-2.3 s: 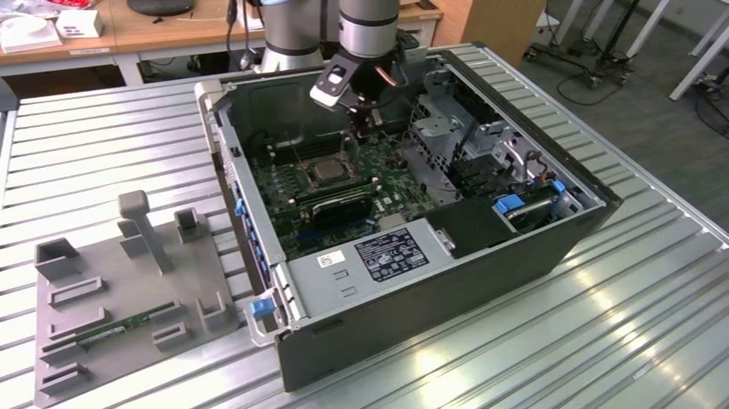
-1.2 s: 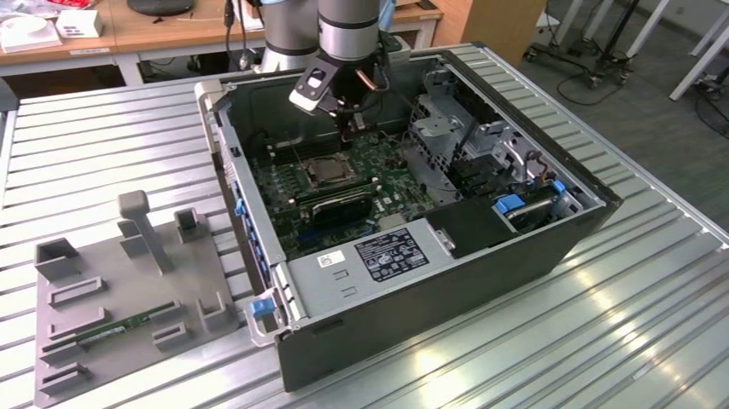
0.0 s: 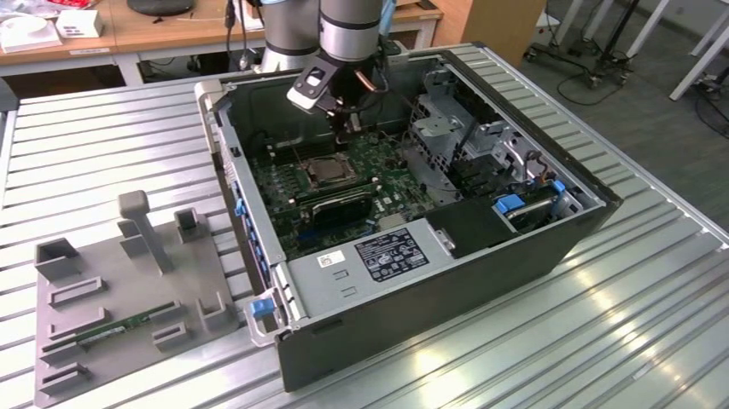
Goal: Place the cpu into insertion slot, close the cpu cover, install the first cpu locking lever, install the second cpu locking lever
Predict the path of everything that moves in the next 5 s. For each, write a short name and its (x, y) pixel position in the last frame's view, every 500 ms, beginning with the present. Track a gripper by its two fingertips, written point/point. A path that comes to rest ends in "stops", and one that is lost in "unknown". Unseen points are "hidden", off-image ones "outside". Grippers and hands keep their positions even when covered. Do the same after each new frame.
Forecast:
gripper: (341, 155)/(341, 155) (337, 157)/(337, 157) (330, 160)/(330, 160) stops

